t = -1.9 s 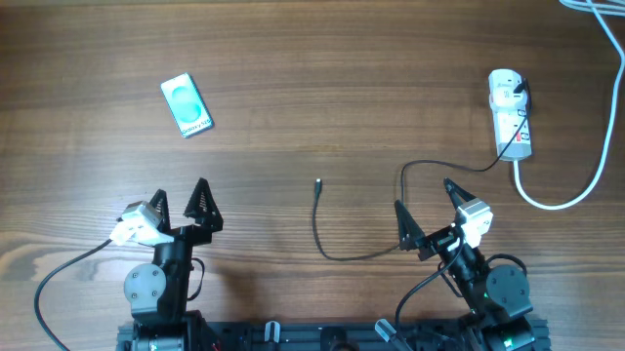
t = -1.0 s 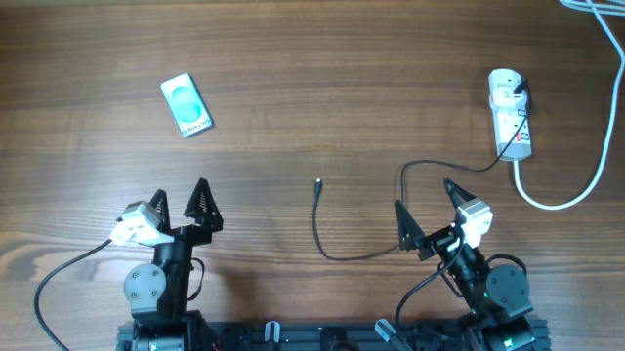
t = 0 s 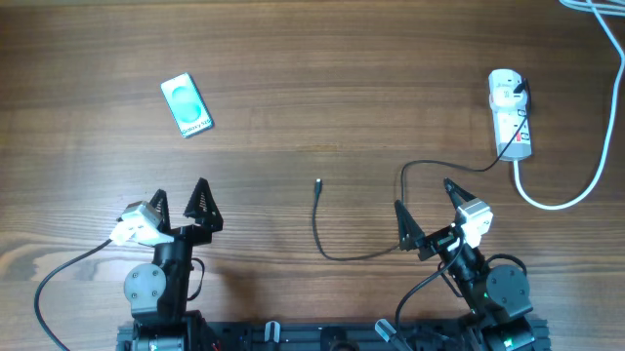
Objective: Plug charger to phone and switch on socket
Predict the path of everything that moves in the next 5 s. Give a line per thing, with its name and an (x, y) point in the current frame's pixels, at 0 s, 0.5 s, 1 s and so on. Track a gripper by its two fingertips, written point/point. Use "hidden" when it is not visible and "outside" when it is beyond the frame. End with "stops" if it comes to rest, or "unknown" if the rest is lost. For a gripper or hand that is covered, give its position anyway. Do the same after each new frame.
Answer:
robot's left gripper: (163, 191)/(202, 180) (163, 191)/(202, 180) (166, 190)/(205, 181) (168, 178)/(209, 170) (154, 148)/(198, 129) (127, 141)/(184, 127) (127, 142)/(185, 132) (131, 142)/(188, 132) (149, 129)/(200, 119) (149, 99)/(196, 85) (166, 110)/(207, 95)

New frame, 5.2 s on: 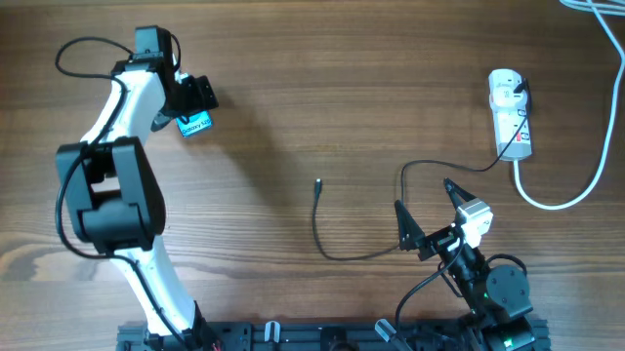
blue-screen smartphone: (186, 105) (185, 105) (183, 105) (181, 105) (182, 105) (199, 100) (217, 95) (234, 90) (295, 93) (318, 124) (316, 140)
robot's left gripper: (171, 119)/(210, 103) (173, 122)/(211, 105) (170, 127)/(202, 110) (168, 128)/(201, 117) (170, 127)/(201, 119) (173, 126)/(202, 120) (186, 124)/(212, 119) (224, 106)/(251, 103) (293, 109)/(322, 108) (306, 143)/(335, 144) (310, 160)/(340, 160)

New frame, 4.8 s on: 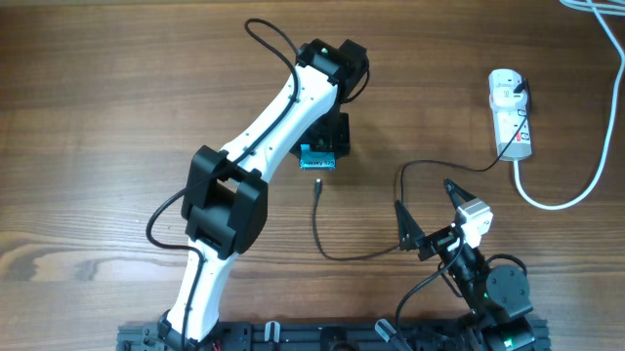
robot's left gripper: (303, 155)/(333, 156) (318, 166)/(349, 163) (302, 161)/(331, 152) (303, 161)/(332, 152) (301, 152)/(330, 143) (319, 138)/(347, 130) (312, 152)/(338, 146) (304, 152)/(340, 144) (301, 153)/(342, 142) (305, 144)/(344, 127) (304, 146)/(342, 128)
robot's right gripper: (397, 202)/(443, 181) (397, 202)/(443, 181) (397, 202)/(443, 181) (397, 202)/(443, 181) (397, 202)/(443, 181) (401, 198)/(437, 186) (400, 194)/(418, 200) (382, 205)/(402, 214) (376, 211)/(391, 223) (370, 218)/(386, 225) (370, 215)/(385, 215)

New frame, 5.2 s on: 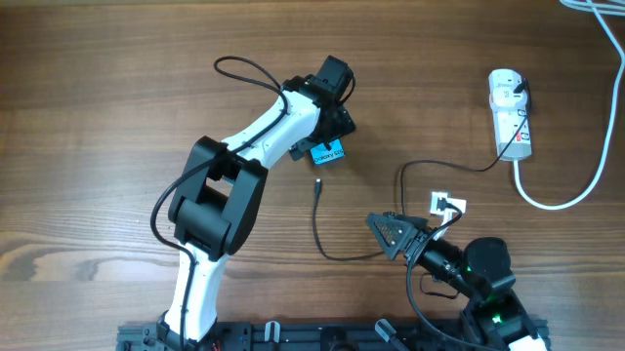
blue-screen smartphone: (319, 133) (319, 133) (318, 133) (318, 134) (318, 134) (319, 134) (321, 135) (321, 136) (322, 148) (305, 136) (309, 134)
robot's left gripper: (301, 149)/(340, 131) (294, 151)/(334, 135) (298, 147)/(339, 135) (299, 149)/(338, 135) (303, 143)/(339, 129) (307, 144)/(336, 132) (310, 143)/(334, 133) (310, 143)/(334, 133) (310, 157)/(334, 146) (296, 144)/(320, 130) (301, 142)/(325, 127)

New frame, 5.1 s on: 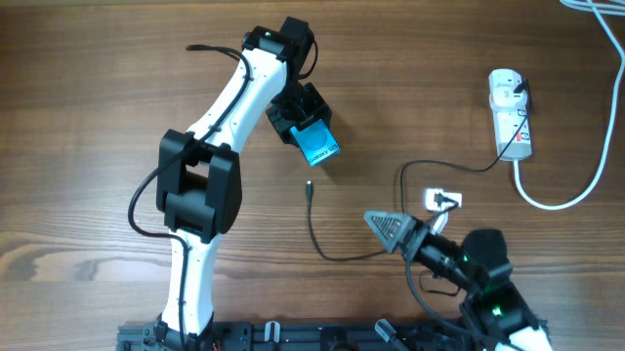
blue-screen smartphone: (310, 134) (311, 134) (313, 135) (317, 135) (317, 136) (318, 140) (330, 138) (344, 134) (332, 125) (327, 115) (318, 112)
robot's left gripper: (301, 142)/(325, 127) (304, 142)/(327, 128) (308, 144)/(331, 127) (312, 145)/(334, 127) (313, 143)/(334, 125) (321, 135)/(330, 128) (278, 142)/(319, 113) (268, 171)/(307, 145) (289, 153)/(318, 125) (294, 134)/(316, 99) (295, 119)/(312, 81)
robot's right gripper: (366, 213)/(380, 218) (327, 175)/(354, 184) (323, 154)/(348, 165) (327, 142)/(350, 155) (324, 134)/(341, 144) (331, 143)/(332, 143) (338, 137)/(339, 137) (354, 132)/(355, 133) (346, 128)/(347, 129) (344, 112)/(344, 113) (325, 113)/(325, 114)

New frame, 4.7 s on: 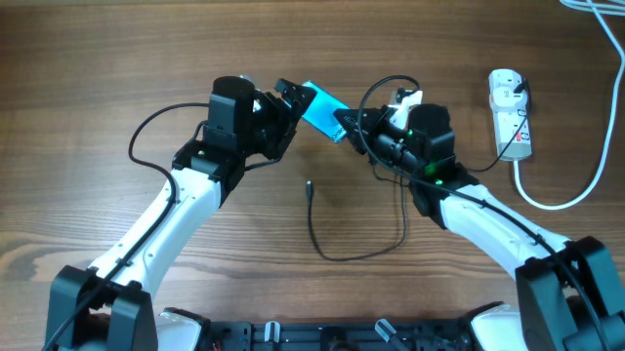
blue-screen smartphone: (324, 111) (314, 113) (308, 113) (307, 110) (307, 111) (304, 107) (287, 106) (295, 115) (310, 126) stops
robot's left gripper: (294, 128)/(313, 92) (297, 121)/(312, 82) (310, 112)/(323, 76) (314, 109)/(320, 93) (315, 110)/(318, 101) (317, 102)/(317, 102) (293, 106)/(293, 105) (309, 113)/(309, 113) (323, 125)/(323, 124) stops
robot's right gripper: (336, 112)/(336, 113) (320, 112)/(320, 112) (317, 114)/(318, 115) (319, 113)/(319, 114) (320, 117)/(320, 118) (320, 111)/(319, 127) (329, 125)/(343, 160) (354, 159)/(382, 187) (363, 181)/(398, 205) (366, 195)/(405, 215) (366, 196)/(405, 215)

